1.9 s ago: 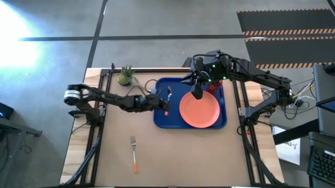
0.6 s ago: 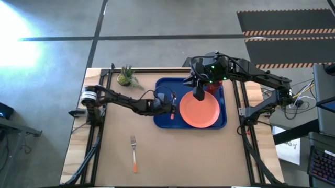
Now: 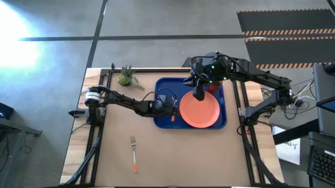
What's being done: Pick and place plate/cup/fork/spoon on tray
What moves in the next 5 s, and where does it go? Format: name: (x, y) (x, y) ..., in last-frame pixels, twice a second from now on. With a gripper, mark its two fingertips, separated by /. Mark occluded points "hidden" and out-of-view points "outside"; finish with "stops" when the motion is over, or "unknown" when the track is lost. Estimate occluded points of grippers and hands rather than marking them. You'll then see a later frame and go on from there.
robot's left gripper: (175, 107)/(175, 107) (176, 107)/(177, 107) (178, 110)/(179, 111) (159, 116)/(159, 116) (143, 136)/(143, 136) (138, 153)/(138, 153) (133, 157)/(135, 157) (131, 156)/(136, 157) (133, 158)/(138, 159) (133, 157)/(136, 157) (132, 156)/(136, 157)

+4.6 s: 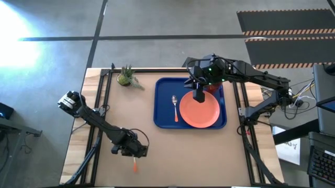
orange-handled fork: (134, 154) (134, 154) (134, 154) (138, 146) (143, 137) (155, 111) (165, 97) (171, 109) (169, 106) (168, 103) (166, 105)
robot's left gripper: (133, 157)/(136, 157) (134, 156)/(137, 156) (133, 156)/(137, 156) (134, 156)/(134, 156) (146, 144)/(146, 144) (155, 113)/(155, 113) (165, 97)/(165, 97) (172, 109)/(172, 109) (172, 105)/(172, 105) (169, 103)/(169, 103) (167, 104)/(167, 104)

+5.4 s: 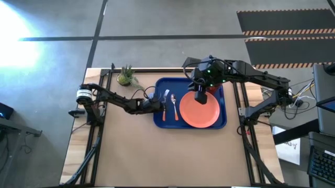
robot's left gripper: (166, 105)/(166, 105) (166, 106)/(166, 106) (166, 106)/(167, 106) (166, 100)/(169, 101) (157, 83)/(158, 84) (133, 75)/(133, 78) (123, 75)/(123, 78) stops
robot's right gripper: (188, 89)/(189, 87) (188, 89)/(189, 87) (188, 89)/(189, 87) (188, 89)/(189, 87) (189, 91)/(189, 89) (189, 106)/(189, 106) (175, 119)/(175, 119) (173, 116)/(173, 116) (172, 108)/(172, 108) stops

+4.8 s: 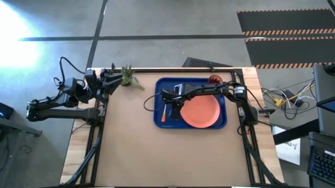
robot's right gripper: (174, 107)/(174, 107) (174, 107)/(174, 107) (175, 107)/(175, 107) (179, 109)/(179, 109) (175, 110)/(175, 110) (174, 109)/(174, 109) (175, 110)/(175, 110) (172, 109)/(172, 109) (172, 109)/(172, 109) (170, 113)/(171, 113) (170, 109)/(170, 109)

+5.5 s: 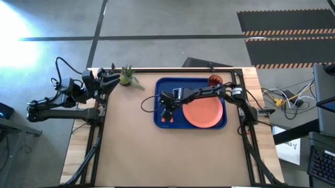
robot's right gripper: (167, 107)/(167, 107) (167, 109)/(167, 109) (166, 109)/(166, 109) (165, 109)/(165, 109) (163, 108)/(163, 108) (161, 107)/(161, 107) (163, 107)/(163, 107) (163, 105)/(163, 105) stops

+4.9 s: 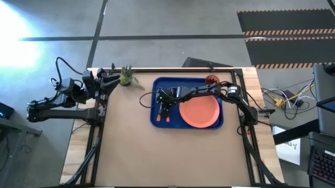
robot's right gripper: (162, 104)/(162, 104) (160, 103)/(160, 103) (164, 102)/(164, 102) (167, 105)/(168, 105) (167, 108)/(168, 108) (167, 108)/(167, 108) (166, 108)/(166, 108) (167, 108)/(167, 108) (165, 108)/(165, 108) (168, 106)/(168, 106) (179, 106)/(179, 106)

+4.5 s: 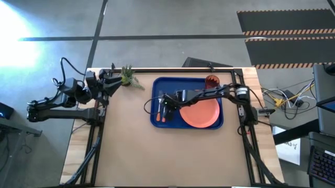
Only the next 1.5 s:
salmon pink plate: (199, 109) (196, 109) (194, 109) (192, 109)
robot's right gripper: (168, 106)/(168, 106) (179, 106)/(179, 106) (177, 111)/(177, 111) (172, 109)/(172, 109)

